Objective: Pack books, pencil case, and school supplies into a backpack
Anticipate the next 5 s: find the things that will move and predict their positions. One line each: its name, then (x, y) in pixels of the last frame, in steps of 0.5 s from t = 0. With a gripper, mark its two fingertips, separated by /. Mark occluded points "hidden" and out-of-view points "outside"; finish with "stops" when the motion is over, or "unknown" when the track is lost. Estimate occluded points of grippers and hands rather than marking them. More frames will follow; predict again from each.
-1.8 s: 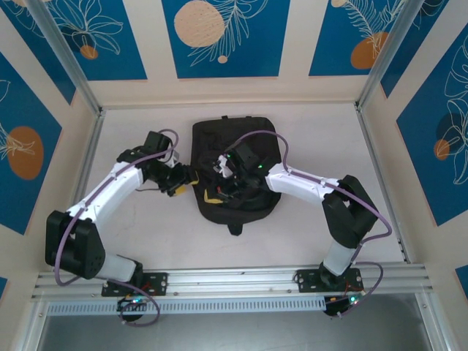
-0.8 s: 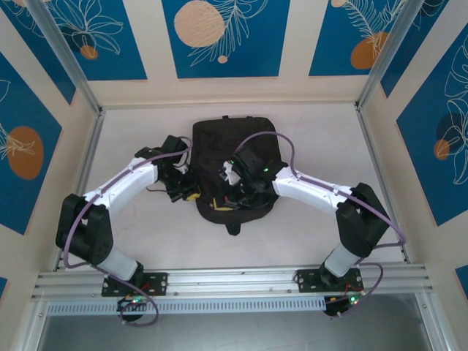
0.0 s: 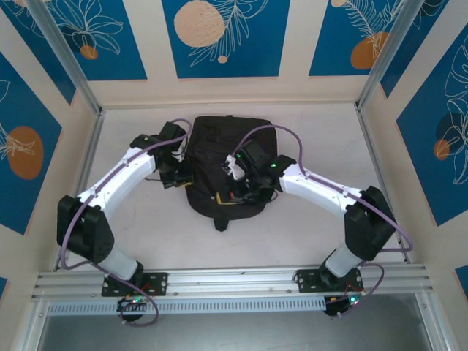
left gripper: (194, 182)/(192, 174) (192, 184)/(188, 174) (190, 186)/(185, 175) (190, 192)/(186, 182) (188, 195)/(186, 186) (190, 193)/(187, 186) (189, 194)/(187, 186) (190, 193)/(188, 186) (191, 192)/(189, 185) (194, 189)/(192, 183) (189, 189)/(187, 182)
right gripper: (219, 203)/(217, 193) (207, 202)/(205, 191) (195, 200)/(194, 189) (197, 203)/(196, 192) (206, 207)/(205, 196) (215, 205)/(213, 195) (212, 202)/(211, 191) (214, 205)/(212, 194) (217, 203)/(216, 192) (210, 192)/(208, 182) (204, 203)/(202, 192)

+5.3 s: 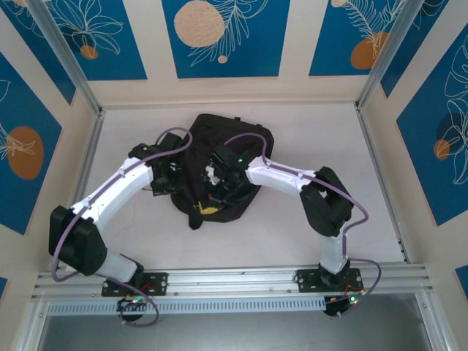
black backpack: (222, 167) (219, 169) (219, 169) (222, 171) (222, 171) (219, 169) (219, 171) (227, 178) (233, 180) stops
left gripper: (184, 189)/(183, 182) (177, 188)/(175, 180) (181, 200)/(177, 190) (181, 201)/(178, 193) (180, 199)/(177, 190) (174, 195)/(170, 185) (170, 189)/(164, 179) (187, 188)/(183, 176) (217, 187)/(217, 176) (249, 175)/(255, 164) (243, 173)/(252, 163)
right gripper: (201, 212)/(200, 202) (196, 209)/(194, 199) (195, 210)/(194, 199) (205, 214)/(204, 203) (201, 210)/(199, 200) (186, 203)/(184, 192) (192, 210)/(190, 199) (227, 217)/(225, 206) (252, 191)/(253, 179) (281, 170)/(285, 159) (282, 172)/(287, 161)

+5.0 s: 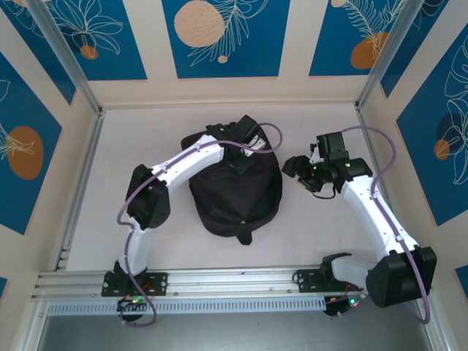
black backpack: (233, 179) (230, 174) (222, 171) stops
left gripper: (243, 173)/(252, 163) (239, 156)/(244, 148) (231, 150)/(233, 141) (231, 150)/(233, 141) (232, 151)/(234, 142) (232, 151)/(235, 142) (233, 151)/(235, 143) (233, 151)/(235, 143) (232, 152)/(234, 143) (230, 154)/(233, 145) (236, 162)/(240, 153)
right gripper: (282, 172)/(287, 161) (261, 169)/(263, 158) (257, 166)/(260, 155) (248, 183)/(248, 172) (243, 190)/(241, 179) (238, 194)/(237, 182) (233, 197)/(233, 186) (239, 196)/(239, 185) (241, 191)/(245, 179) (240, 193)/(243, 182) (245, 196)/(247, 185)

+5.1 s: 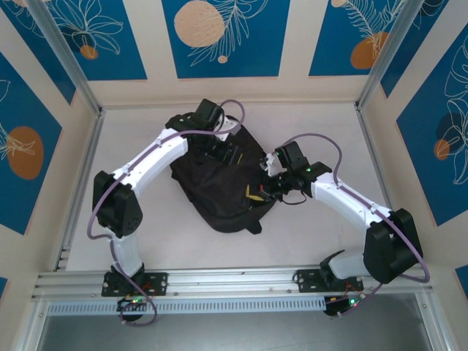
black backpack: (223, 173) (224, 174) (223, 175) (223, 175) (228, 177) (226, 178) (221, 179) (217, 179) (216, 180) stops
left gripper: (238, 164)/(242, 154) (232, 162)/(235, 153) (228, 159)/(232, 151) (229, 159)/(233, 151) (220, 186)/(220, 176) (209, 200)/(207, 189) (197, 205)/(194, 195) (191, 210)/(188, 201) (195, 214)/(192, 205) (199, 219)/(196, 209) (199, 224)/(197, 214)
right gripper: (246, 196)/(249, 185) (252, 195)/(253, 185) (257, 197)/(256, 187) (263, 210)/(259, 200) (254, 235)/(254, 224) (251, 235)/(252, 223) (252, 217)/(252, 206) (249, 208)/(249, 197) (242, 212)/(242, 201) (235, 216)/(235, 206) (229, 220)/(230, 211)

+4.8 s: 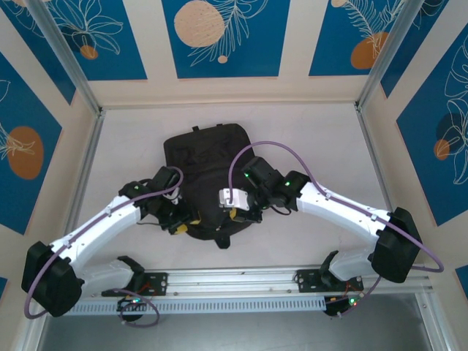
left gripper: (201, 222)/(198, 211) (197, 228)/(196, 218) (196, 230)/(195, 221) stops
right gripper: (230, 218)/(231, 208) (227, 224)/(228, 214) (225, 226)/(225, 216) (223, 227)/(223, 216) (221, 227)/(220, 216) (219, 227)/(218, 216) (220, 231)/(219, 220) (222, 235)/(221, 224) stops

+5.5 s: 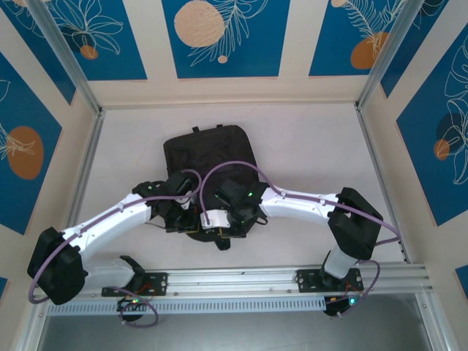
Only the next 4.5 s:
black backpack: (214, 183) (212, 182) (212, 181) (204, 178) (197, 176) stops
left gripper: (199, 230)/(199, 222) (197, 226)/(197, 217) (192, 218)/(192, 209) (170, 200)/(170, 192) (155, 202)/(154, 194) (156, 208)/(152, 199) (160, 206)/(154, 196) (162, 208)/(156, 198) (163, 210)/(157, 201) (165, 212)/(159, 203)
right gripper: (221, 237)/(220, 227) (230, 229)/(229, 221) (233, 224)/(232, 217) (201, 226)/(200, 219) (178, 229)/(179, 220) (176, 224)/(179, 215) (176, 216)/(179, 208) (176, 216)/(179, 208) (176, 219)/(179, 210) (176, 221)/(179, 212)

